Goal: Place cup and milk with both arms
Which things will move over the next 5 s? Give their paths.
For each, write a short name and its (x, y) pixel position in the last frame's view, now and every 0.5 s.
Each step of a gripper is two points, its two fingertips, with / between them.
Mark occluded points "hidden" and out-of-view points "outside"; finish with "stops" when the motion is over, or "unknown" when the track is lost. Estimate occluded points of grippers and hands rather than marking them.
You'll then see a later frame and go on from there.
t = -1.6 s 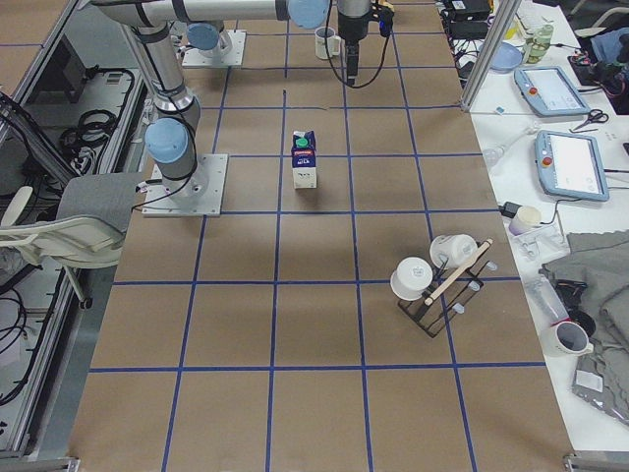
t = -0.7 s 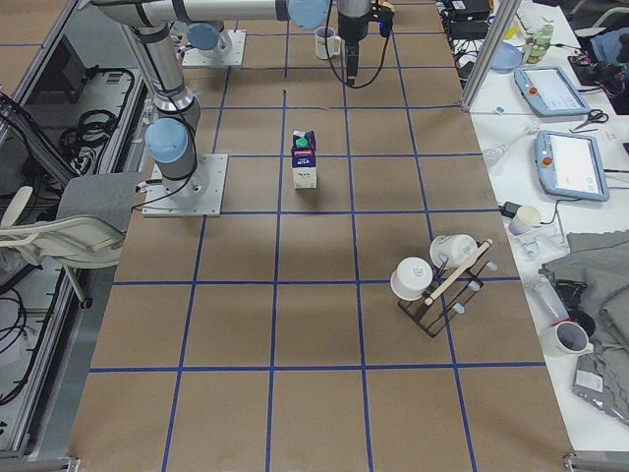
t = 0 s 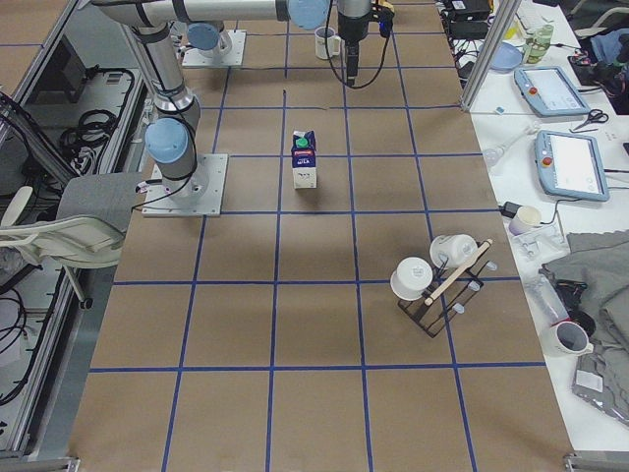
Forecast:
white mug: (326, 43) (326, 43) (326, 43) (326, 43) (326, 43) (326, 43) (328, 44) (330, 46) (332, 47) (334, 59) (337, 74)
left gripper: outside outside outside outside outside (325, 28)/(325, 22) (327, 32)/(327, 26) (329, 34)/(329, 30) (331, 37)/(331, 34) (333, 49)/(333, 46) (335, 64)/(335, 61)

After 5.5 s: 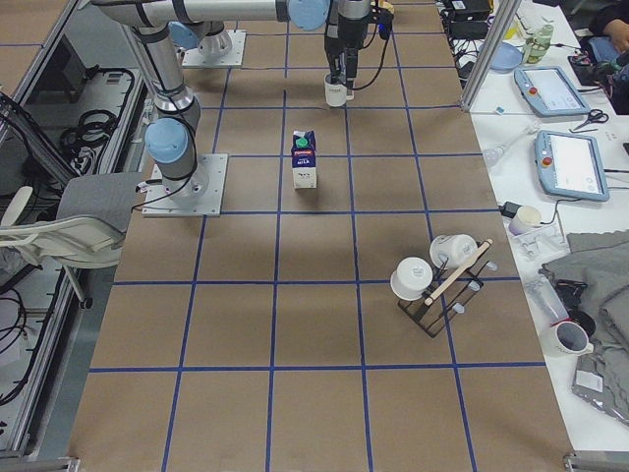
blue and white milk carton: (305, 160) (305, 160) (305, 160) (305, 160) (305, 160) (305, 160) (305, 160) (308, 159) (323, 151) (354, 137) (349, 122)
left gripper: (335, 81)/(335, 78) (337, 86)/(337, 82) (337, 88)/(337, 82) (337, 71)/(337, 65) (336, 57)/(336, 51) outside outside outside outside outside outside
right gripper: (350, 88)/(350, 80) (350, 88)/(350, 80) (350, 93)/(350, 85) (335, 115)/(335, 107) (321, 134)/(322, 127) (313, 143)/(313, 135) (305, 151)/(305, 143) (307, 149)/(307, 142) (323, 139)/(322, 134) (354, 123)/(354, 118) (348, 107)/(348, 102)

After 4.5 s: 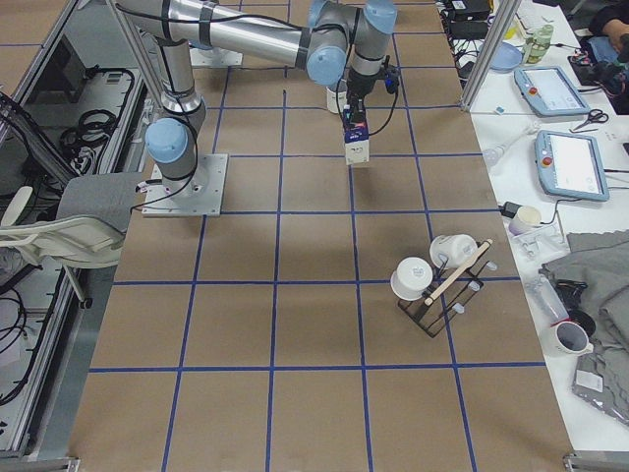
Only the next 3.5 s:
blue and white milk carton: (356, 137) (348, 121) (341, 105) stops
right gripper: (356, 122)/(355, 117) (348, 106)/(347, 101) (340, 90)/(340, 86) (340, 82)/(340, 77) (343, 78)/(343, 71) (346, 75)/(346, 68) stops

